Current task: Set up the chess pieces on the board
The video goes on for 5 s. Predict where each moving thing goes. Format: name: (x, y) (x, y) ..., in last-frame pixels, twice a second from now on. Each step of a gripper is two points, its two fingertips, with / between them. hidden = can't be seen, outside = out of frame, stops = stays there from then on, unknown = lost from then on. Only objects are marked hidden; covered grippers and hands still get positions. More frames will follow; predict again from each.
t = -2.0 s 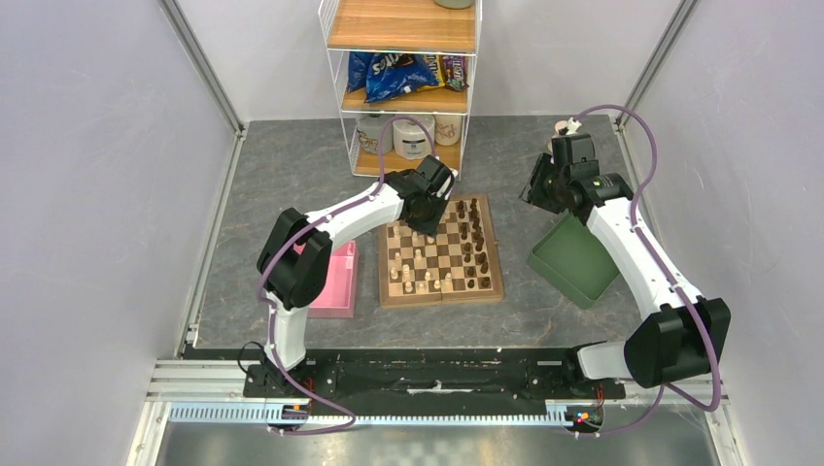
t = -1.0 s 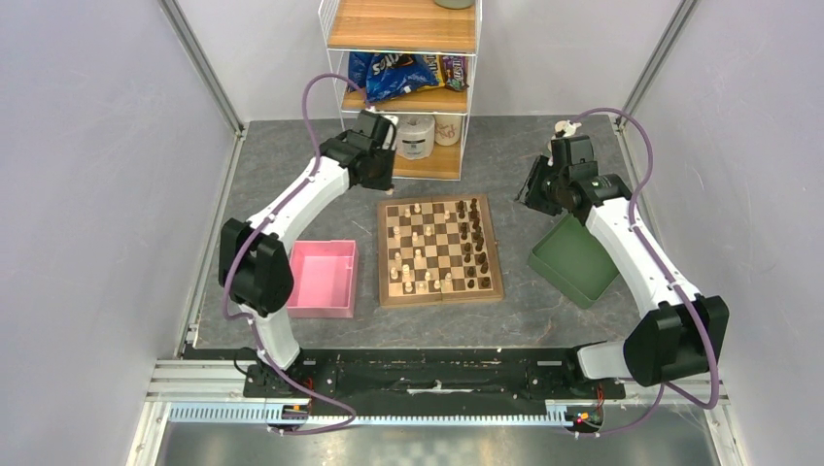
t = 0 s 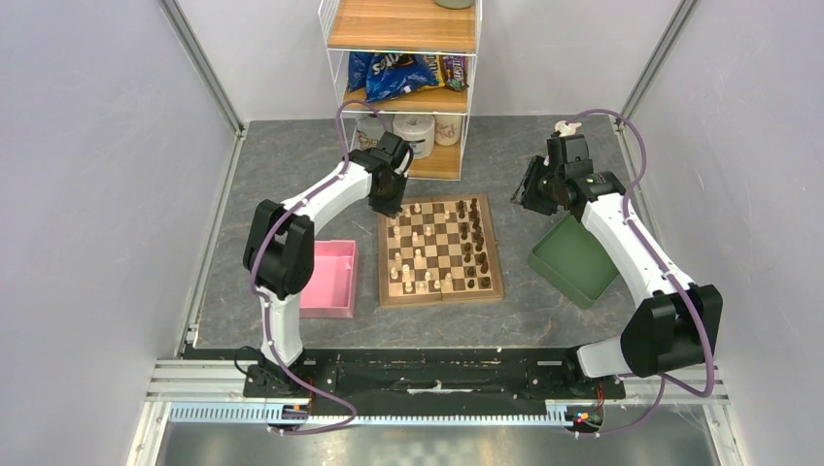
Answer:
robot's left gripper: (392, 215)/(394, 216) (389, 216)/(391, 216) (392, 216)/(393, 216) (384, 214)/(401, 218) (380, 202)/(400, 207) (369, 217)/(391, 223) (336, 217)/(361, 219) (360, 217)/(383, 222) (361, 219)/(385, 225) (359, 229)/(382, 234) (365, 222)/(389, 227)
robot's right gripper: (513, 199)/(523, 204) (512, 199)/(523, 204) (512, 199)/(523, 204) (511, 199)/(523, 204) (511, 199)/(522, 204) (481, 204)/(494, 207) (439, 231)/(451, 230) (455, 225)/(468, 224) (458, 224)/(471, 223) (456, 222)/(470, 221) (458, 217)/(472, 217)

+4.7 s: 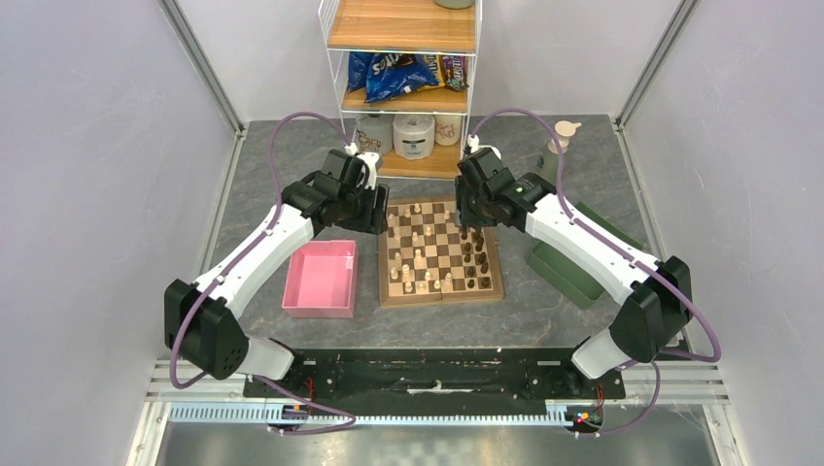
robot's left gripper: (364, 223)/(387, 228) (365, 222)/(388, 228) (366, 222)/(388, 227) (369, 202)/(398, 209) (374, 183)/(405, 190) (372, 180)/(404, 188) (365, 204)/(394, 214) (406, 227)/(425, 237) (414, 239)/(428, 248) (416, 244)/(427, 251) (416, 246)/(424, 251)
robot's right gripper: (458, 220)/(471, 219) (458, 214)/(473, 214) (454, 206)/(474, 206) (463, 193)/(497, 196) (497, 160)/(530, 169) (501, 138)/(534, 148) (491, 166)/(520, 177) (494, 166)/(523, 176) (491, 187)/(518, 197) stops

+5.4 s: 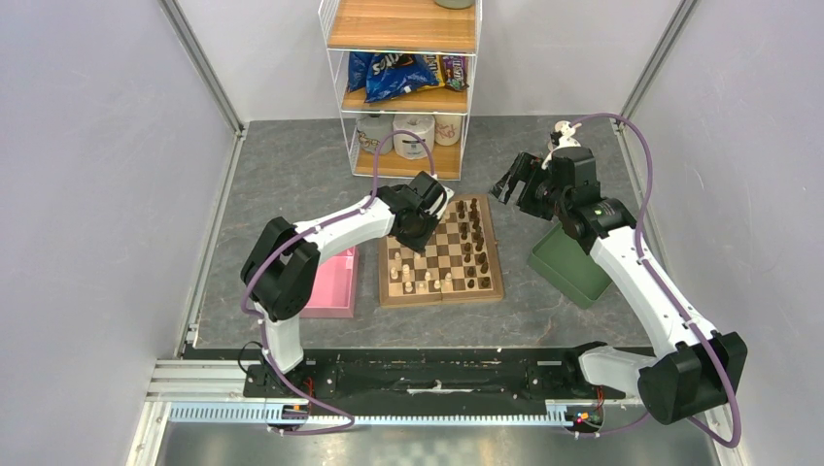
light wooden chess piece: (418, 254) (411, 236) (399, 210) (391, 196) (391, 204) (391, 208) (391, 209) (391, 209) (391, 209) (391, 209) hidden
robot's left gripper: (419, 249)/(420, 250) (423, 206)/(423, 206) (392, 184)/(392, 184) (392, 191)/(392, 191) (393, 200)/(393, 200) (392, 202)/(397, 204) (388, 202)/(399, 206) (386, 174)/(407, 181) (363, 180)/(390, 188) (306, 212)/(340, 214) (284, 222)/(321, 217)
robot's right gripper: (492, 190)/(519, 200) (492, 190)/(519, 200) (488, 206)/(515, 216) (487, 204)/(514, 215) (484, 202)/(511, 213) (483, 202)/(510, 212) (483, 201)/(510, 212) (482, 201)/(509, 211) (454, 208)/(477, 212) (431, 213)/(447, 212) (418, 218)/(434, 216)

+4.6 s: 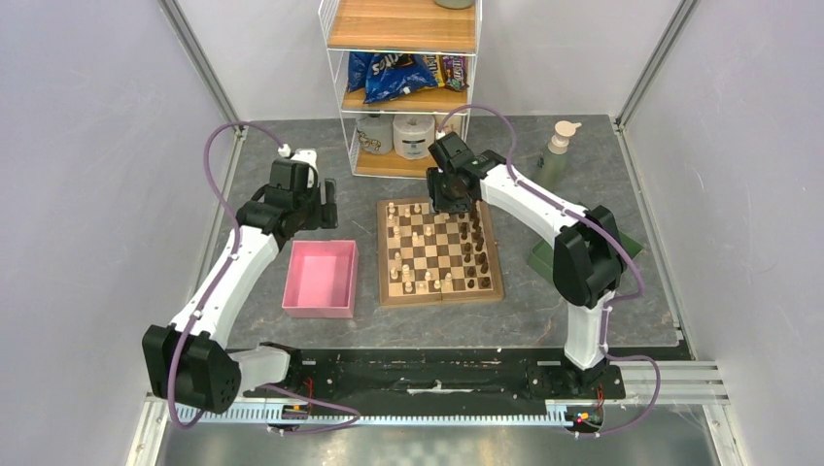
light wooden chess piece: (397, 229) (397, 229) (397, 229) (397, 229) (397, 229) (394, 236) (393, 246) (393, 249) (393, 250) (393, 250) hidden
robot's left gripper: (300, 217)/(334, 216) (284, 222)/(321, 217) stops
robot's right gripper: (433, 213)/(449, 212) (412, 223)/(428, 220) (391, 224)/(408, 220) (390, 231)/(404, 227) (394, 228)/(400, 226) (391, 232)/(395, 231) (390, 243)/(393, 241) (388, 246)/(394, 243) (384, 242)/(400, 235) (398, 252)/(414, 246) (398, 265)/(410, 260)

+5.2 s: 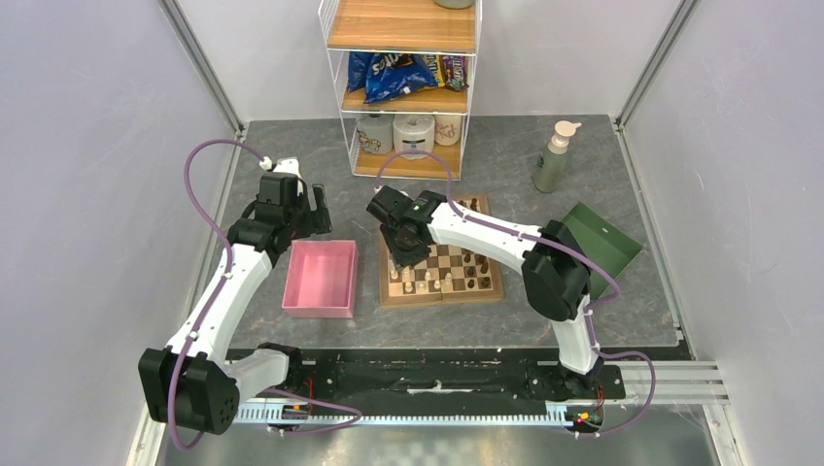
light wooden chess piece: (406, 272) (407, 265) (404, 236) (393, 235) stops
light wooden chess piece: (448, 278) (448, 278) (448, 278) (448, 278) (448, 278) (448, 278) (448, 278) (448, 278) (449, 275) (437, 261) (414, 235)
robot's right gripper: (402, 267)/(411, 264) (409, 263)/(410, 262) (405, 223)/(406, 222) (396, 232)/(397, 232) (393, 234)/(394, 234) (388, 235)/(396, 233) (394, 216)/(408, 213) (437, 260)/(451, 257) (447, 274)/(455, 273) (449, 272)/(449, 272) (412, 220)/(412, 220)

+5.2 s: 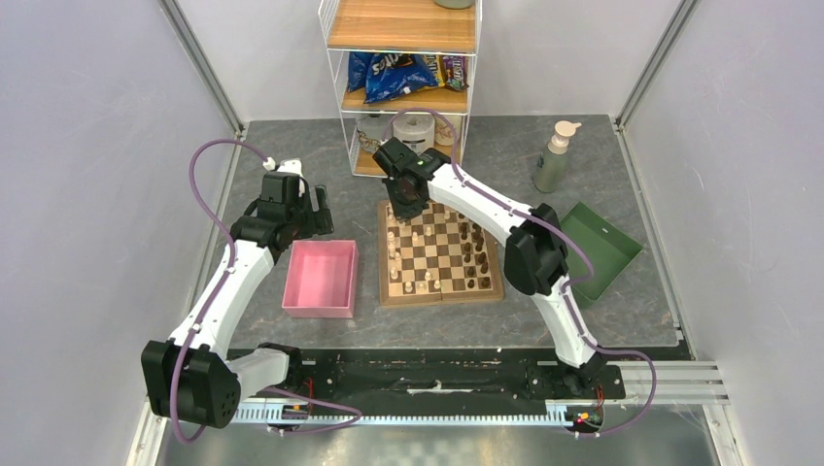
robot's right gripper: (404, 218)/(404, 218) (398, 218)/(398, 218) (397, 223)/(397, 223) (394, 225)/(395, 225) (389, 223)/(397, 221) (402, 221)/(411, 219) (390, 250)/(400, 248) (392, 256)/(403, 253) (395, 256)/(400, 254) (395, 257)/(398, 256) (390, 261)/(397, 259)

